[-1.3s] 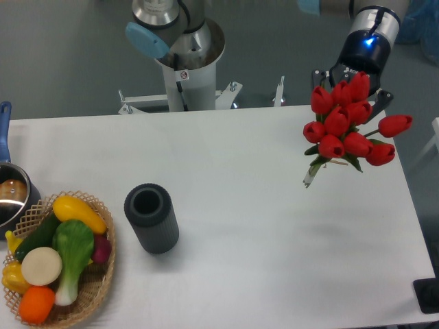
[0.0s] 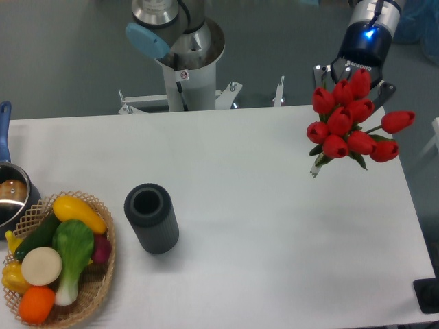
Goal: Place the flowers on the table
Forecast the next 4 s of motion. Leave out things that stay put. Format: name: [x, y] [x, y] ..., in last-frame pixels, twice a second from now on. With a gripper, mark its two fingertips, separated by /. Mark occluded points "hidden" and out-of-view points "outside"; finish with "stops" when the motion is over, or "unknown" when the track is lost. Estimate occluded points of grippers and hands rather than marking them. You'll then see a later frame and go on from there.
red tulip bouquet: [351, 124] [354, 126] [333, 145] [297, 184] [274, 209] [261, 222] [253, 228] stops
gripper: [344, 135]/[324, 129] [346, 128]/[327, 125] [336, 132]/[319, 131] [298, 171]/[284, 167] [281, 197]/[268, 192] [266, 211]/[255, 204] [263, 215]/[250, 207] [280, 220]/[249, 203] [331, 205]/[290, 191]

